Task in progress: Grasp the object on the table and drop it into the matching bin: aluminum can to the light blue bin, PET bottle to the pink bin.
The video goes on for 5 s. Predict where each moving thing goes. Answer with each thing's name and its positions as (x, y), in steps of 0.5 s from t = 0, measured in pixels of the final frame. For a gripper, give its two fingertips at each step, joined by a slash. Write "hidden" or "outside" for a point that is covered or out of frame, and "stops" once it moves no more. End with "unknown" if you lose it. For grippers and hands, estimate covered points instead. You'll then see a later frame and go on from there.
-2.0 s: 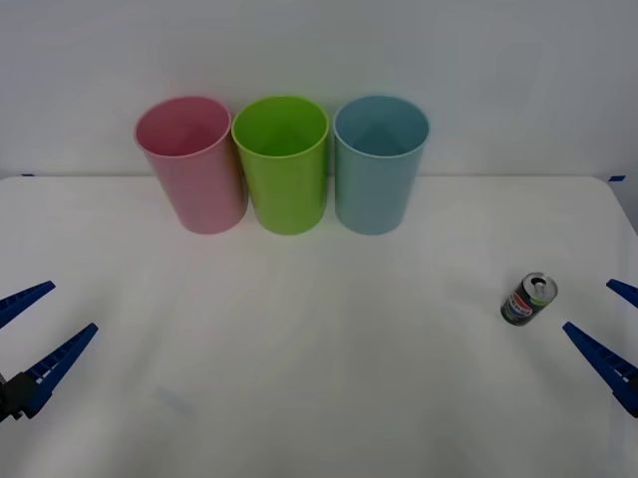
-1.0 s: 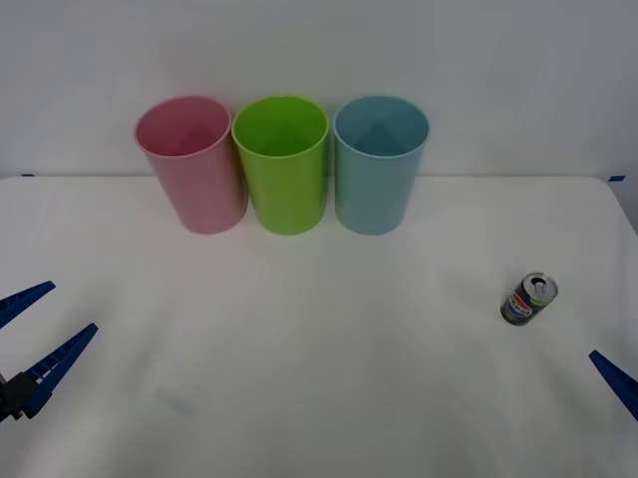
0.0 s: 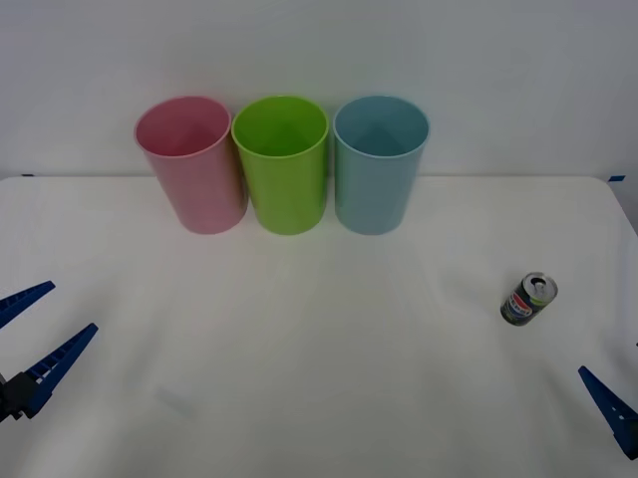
black Pepsi aluminum can: (528, 299) (528, 299) (528, 299) (528, 299) (528, 299) (528, 299) (528, 298) (529, 295) (534, 287) (538, 264) (536, 231)
robot's right gripper: (587, 370)/outside (561, 351)/(615, 336) (540, 332)/(595, 324) (517, 311)/(567, 304) (502, 294)/(551, 288) (496, 287)/(544, 280) (502, 285)/(539, 280) (516, 281)/(519, 281) (519, 273)/(522, 273) (523, 252)/(526, 251) (517, 216)/(521, 215)

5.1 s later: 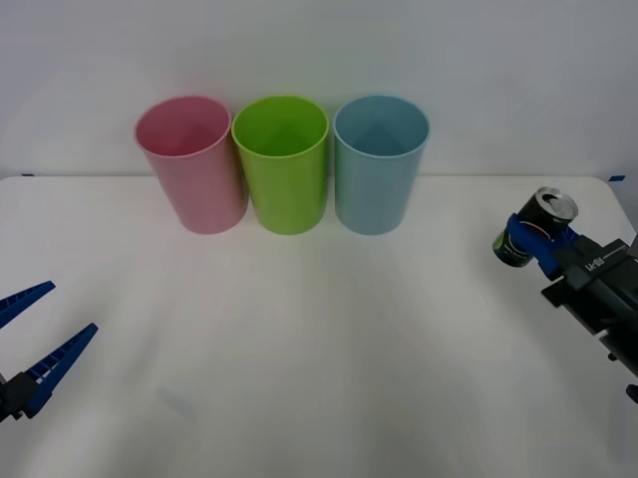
black Pepsi aluminum can: (535, 227) (518, 177) (490, 130) (456, 96) (420, 80) (396, 76) hidden hidden hidden hidden hidden
robot's right gripper: (517, 211)/(520, 209) (503, 158)/(506, 157) (474, 110)/(477, 109) (442, 79)/(445, 79) (403, 66)/(406, 66) (381, 62)/(385, 61) (377, 62)/(398, 58) (365, 71)/(417, 62) (379, 98)/(430, 85) (429, 150)/(480, 130) (478, 219)/(527, 194)

